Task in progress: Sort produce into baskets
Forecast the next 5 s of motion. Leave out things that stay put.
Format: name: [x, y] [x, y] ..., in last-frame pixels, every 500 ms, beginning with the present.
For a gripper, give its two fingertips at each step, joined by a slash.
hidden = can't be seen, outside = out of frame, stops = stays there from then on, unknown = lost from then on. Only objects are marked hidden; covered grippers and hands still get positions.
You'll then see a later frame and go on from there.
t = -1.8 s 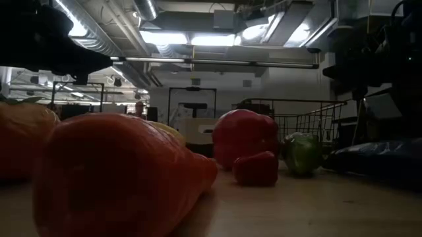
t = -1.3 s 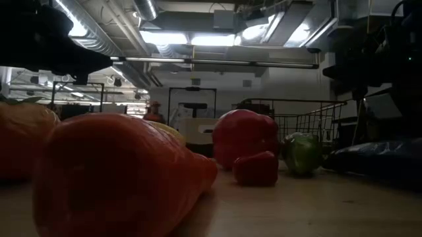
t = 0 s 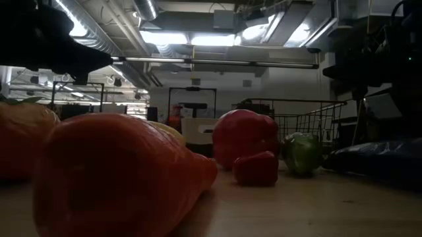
robot's left gripper: [112, 60]/[110, 57] [116, 44]/[114, 38] [117, 55]/[114, 33] [113, 21]/outside outside [128, 24]/[137, 3] [32, 58]/[63, 49] [22, 89]/[50, 85] [14, 92]/[42, 91] [6, 98]/[32, 99] [19, 103]/[46, 105]

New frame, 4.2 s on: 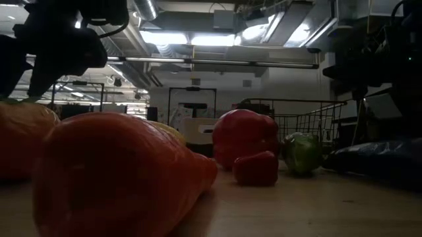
dark green cucumber: hidden hidden hidden hidden hidden hidden [65, 105] [108, 98] [180, 85] [195, 96] [197, 112]
robot's left gripper: [1, 97]/[31, 99] [9, 100]/[35, 100] [20, 104]/[47, 105] [8, 121]/[48, 124] [2, 145]/[46, 146] [18, 152]/[60, 149] [53, 149]/[78, 142] [164, 105]/[178, 85] [191, 88]/[200, 72] [199, 108]/[210, 99] [198, 117]/[209, 110]

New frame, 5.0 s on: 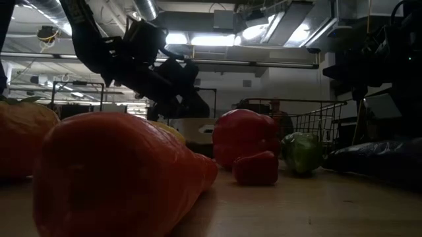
yellow lemon: hidden hidden hidden hidden hidden hidden hidden hidden [187, 106] [204, 109] [211, 118]
robot's left gripper: [198, 117]/[209, 110] [198, 116]/[211, 107] [209, 79]/[222, 67] [179, 77]/[194, 62] [146, 115]/[164, 104] [142, 141]/[159, 138] [138, 157]/[153, 160] [148, 148]/[158, 145] [205, 93]/[216, 77] [216, 101]/[226, 95] [212, 125]/[221, 122]
robot's right gripper: [323, 74]/[323, 74] [323, 74]/[323, 74] [323, 74]/[323, 74] [323, 74]/[323, 74] [323, 74]/[323, 74] [323, 74]/[323, 74] [323, 74]/[323, 74] [323, 74]/[323, 74] [323, 71]/[323, 71] [323, 71]/[323, 72] [327, 65]/[324, 71]

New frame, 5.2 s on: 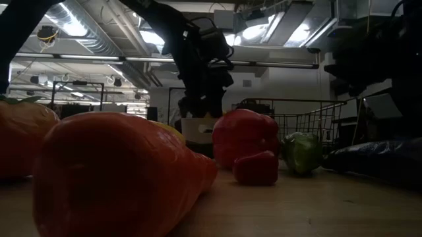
green pepper: [302, 154] [302, 154] [302, 154] [302, 154] [302, 154] [302, 154] [300, 153] [295, 151] [289, 116] [283, 82] [279, 71]
large red bell pepper: [245, 140] [245, 140] [245, 140] [245, 140] [245, 140] [245, 140] [242, 140] [235, 140] stops
robot's left gripper: [211, 128]/[221, 125] [211, 121]/[222, 118] [221, 94]/[231, 89] [221, 78]/[228, 67] [197, 64]/[203, 49] [193, 70]/[199, 51] [194, 67]/[201, 45] [196, 64]/[203, 42] stops
robot's right gripper: [333, 57]/[324, 70] [346, 16]/[328, 38] [329, 10]/[309, 28] [308, 9]/[283, 27] [313, 23]/[280, 34] [316, 78]/[276, 82] [321, 135]/[281, 130] [321, 160]/[283, 152] [315, 161]/[288, 155] [304, 118]/[281, 116] [306, 62]/[285, 64]

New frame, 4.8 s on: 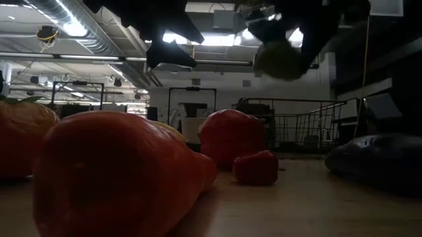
green pepper: [280, 61] [278, 86] [277, 111] [276, 136] [278, 143] [279, 146] stops
robot's left gripper: [197, 64]/[203, 42] [197, 64]/[202, 43] [197, 63]/[203, 42] [197, 63]/[203, 42] [197, 63]/[203, 42] [197, 63]/[203, 42] [197, 64]/[201, 44] [197, 64]/[201, 44] [182, 80]/[186, 63] [142, 119]/[148, 113] [139, 139]/[147, 134]
robot's right gripper: [299, 69]/[277, 72] [299, 68]/[285, 70] [279, 101]/[276, 101] [281, 134]/[279, 134] [282, 139]/[280, 138] [283, 140]/[280, 137] [282, 128]/[279, 125] [274, 93]/[274, 96] [283, 52]/[273, 64] [310, 66]/[289, 78] [310, 75]/[287, 84]

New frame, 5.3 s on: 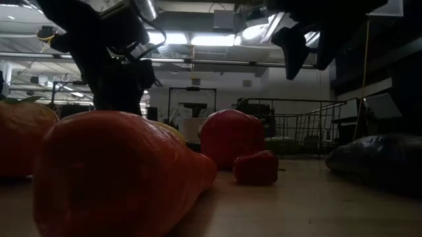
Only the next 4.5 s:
small red strawberry: hidden hidden hidden hidden [188, 87] [240, 41] [261, 82] hidden hidden [301, 149]
robot's left gripper: [138, 144]/[145, 139] [136, 157]/[142, 155] [141, 157]/[148, 157] [153, 141]/[155, 140] [192, 79]/[195, 73] [241, 43]/[245, 37] [260, 88]/[265, 85] [257, 95]/[262, 93] [254, 98]/[263, 94] [251, 76]/[260, 71]
robot's right gripper: [318, 70]/[290, 80] [310, 58]/[281, 71] [308, 57]/[279, 70] [337, 70]/[305, 81] [337, 73]/[306, 82] [332, 72]/[303, 81] [333, 72]/[303, 81] [333, 72]/[303, 81] [334, 72]/[303, 81] [371, 52]/[313, 68]

